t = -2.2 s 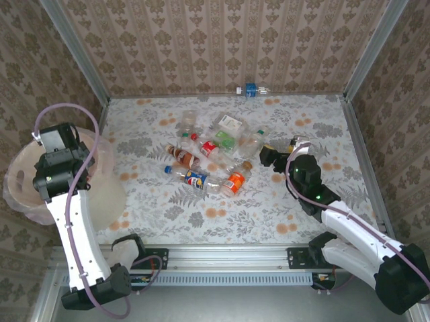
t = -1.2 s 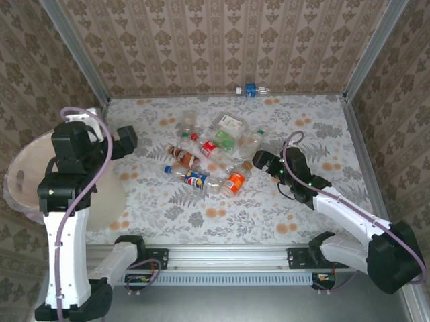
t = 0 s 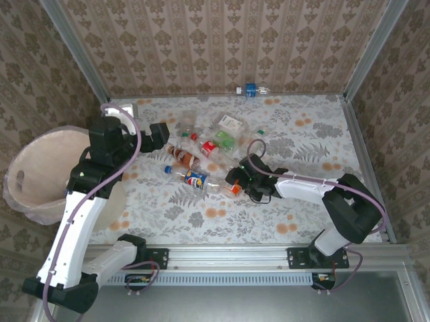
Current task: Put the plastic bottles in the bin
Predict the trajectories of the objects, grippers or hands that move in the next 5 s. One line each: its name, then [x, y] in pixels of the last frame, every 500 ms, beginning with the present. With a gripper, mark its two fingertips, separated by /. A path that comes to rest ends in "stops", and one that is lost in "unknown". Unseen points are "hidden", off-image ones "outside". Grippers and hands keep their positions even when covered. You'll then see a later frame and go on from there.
orange-label bottle: [237, 181] [247, 183] [253, 179] [252, 163] [245, 153] [236, 148] [232, 146] [229, 142] [224, 143] [203, 135] [154, 129]
robot's left gripper: [137, 128]/[163, 125] [135, 128]/[162, 125] [143, 127]/[168, 125] [173, 122]/[196, 124] [206, 127]/[224, 133] [227, 133]/[242, 140] [231, 133]/[244, 135] [226, 136]/[238, 137] [229, 137]/[237, 138] [203, 124]/[214, 124] [161, 113]/[174, 113]
robot's right gripper: [230, 180]/[248, 191] [238, 184]/[249, 194] [241, 184]/[250, 192] [241, 173]/[251, 176] [234, 166]/[243, 165] [225, 162]/[233, 159] [225, 160]/[233, 157] [221, 159]/[229, 156] [219, 159]/[230, 154] [228, 160]/[243, 147] [250, 148]/[273, 143]

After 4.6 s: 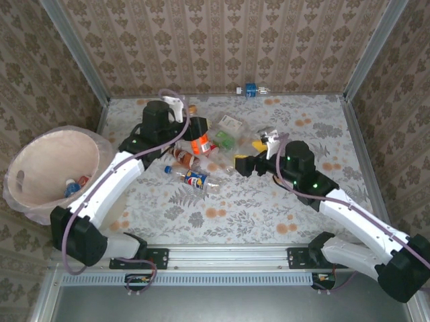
orange-label bottle: [198, 133] [143, 128] [97, 128] [87, 145] [77, 163] [81, 178] hidden hidden hidden [85, 178] [85, 178]
robot's left gripper: [195, 122]/[207, 122] [153, 112]/[167, 112] [67, 111]/[88, 105] [28, 143]/[42, 129] [34, 159]/[38, 137] [42, 144]/[49, 118] [80, 113]/[100, 93] [143, 103]/[169, 93] [165, 128]/[187, 118] [160, 153]/[173, 141] [167, 154]/[173, 147]
robot's right gripper: [234, 156]/[252, 144] [251, 147]/[274, 143] [256, 143]/[279, 142] [257, 143]/[280, 142] [259, 144]/[281, 143] [258, 144]/[280, 144] [257, 149]/[279, 148] [258, 150]/[280, 150] [263, 154]/[285, 154] [263, 156]/[285, 156] [265, 158]/[287, 157]

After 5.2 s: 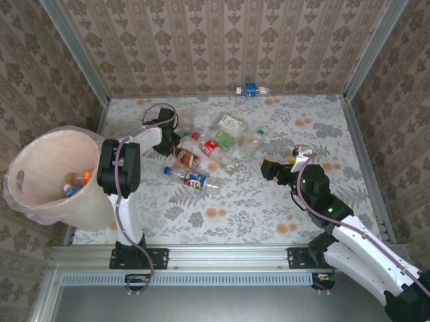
brown tea bottle: [185, 156] [175, 147] [166, 137] [138, 134] [98, 141] [75, 153] [81, 172] [78, 180] stops
robot's left gripper: [168, 151]/[173, 146] [164, 129]/[168, 123] [152, 119]/[157, 114] [116, 107]/[123, 102] [65, 117]/[73, 110] [19, 136]/[27, 127] [36, 147]/[50, 128] [60, 134]/[82, 112] [121, 116]/[146, 103] [161, 133]/[185, 121] [167, 169]/[186, 152]
robot's right gripper: [266, 158]/[288, 158] [262, 161]/[284, 159] [246, 172]/[266, 165] [244, 170]/[263, 163] [241, 169]/[260, 161] [239, 169]/[258, 161] [238, 168]/[257, 160] [236, 168]/[255, 160] [240, 165]/[260, 158] [247, 167]/[268, 161] [250, 167]/[271, 162]

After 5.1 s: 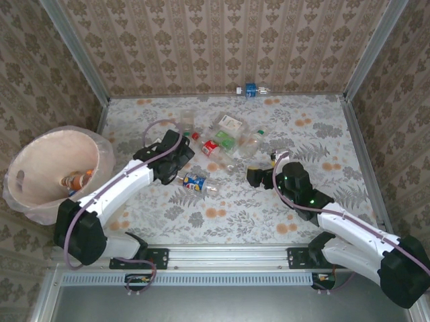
Pepsi bottle: [192, 181] [192, 180] [192, 179] [183, 169] [161, 145] [128, 124] [83, 121] [67, 139] [75, 155] [79, 158] [81, 157]
robot's left gripper: [169, 172]/[186, 154] [177, 184]/[190, 166] [180, 179]/[187, 167] [174, 168]/[183, 158] [153, 131]/[167, 126] [109, 106]/[129, 102] [58, 103]/[81, 97] [38, 126]/[59, 119] [62, 143]/[81, 136] [64, 150]/[88, 141] [58, 138]/[87, 125]
robot's right gripper: [249, 168]/[271, 163] [248, 171]/[269, 165] [249, 173]/[270, 167] [249, 173]/[269, 167] [248, 173]/[268, 167] [245, 171]/[265, 164] [242, 170]/[263, 163] [243, 170]/[263, 163] [243, 170]/[263, 162] [240, 167]/[260, 159] [239, 165]/[259, 157]

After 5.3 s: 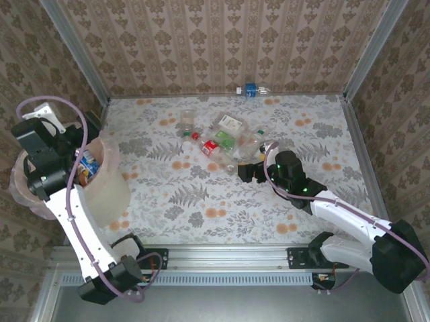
clear bottle with green neck band: [253, 142] [253, 142] [253, 142] [253, 142] [266, 147] [271, 140] [263, 136] [255, 137] [249, 140] [189, 113] [107, 121]
robot's left gripper: [64, 131]/[90, 116] [132, 116]/[154, 111] [157, 119]/[179, 115] [155, 120]/[178, 116] [158, 121]/[180, 117] [185, 125]/[205, 123] [233, 128]/[249, 130] [247, 137]/[263, 137] [250, 141]/[258, 140] [185, 109]/[199, 109] [96, 115]/[115, 113]
robot's right gripper: [239, 165]/[259, 157] [241, 156]/[262, 152] [245, 144]/[266, 151] [244, 144]/[262, 152] [257, 155]/[269, 159] [263, 155]/[275, 157] [253, 153]/[263, 153] [243, 156]/[254, 154] [238, 158]/[252, 152] [246, 146]/[266, 138] [249, 148]/[271, 143]

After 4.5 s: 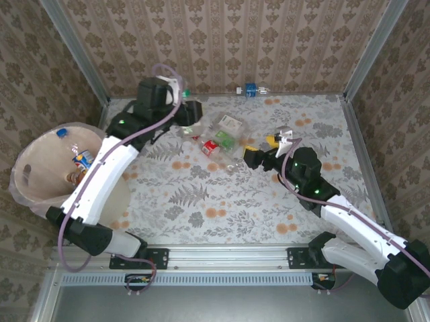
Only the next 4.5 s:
clear bottle with green neck band: [189, 113] [107, 121] hidden hidden hidden hidden hidden [59, 182] stops
square clear bottle with white label: [229, 125] [229, 125] [229, 125] [229, 125] [229, 125] [229, 125] [230, 125] [230, 126] [247, 139] [259, 156]
robot's left gripper: [186, 109]/[200, 109] [97, 115]/[116, 113] [27, 163]/[46, 154] [18, 184]/[44, 169] [24, 169]/[52, 153] [73, 135]/[102, 123] [133, 123]/[159, 117] [145, 122]/[169, 116] [147, 125]/[171, 119] [153, 126]/[176, 120]
robot's right gripper: [246, 146]/[266, 138] [249, 148]/[271, 143] [246, 142]/[269, 137] [245, 138]/[268, 132] [244, 139]/[267, 133] [233, 149]/[254, 143] [226, 138]/[247, 134] [227, 125]/[247, 120] [242, 138]/[262, 136] [255, 154]/[276, 151]

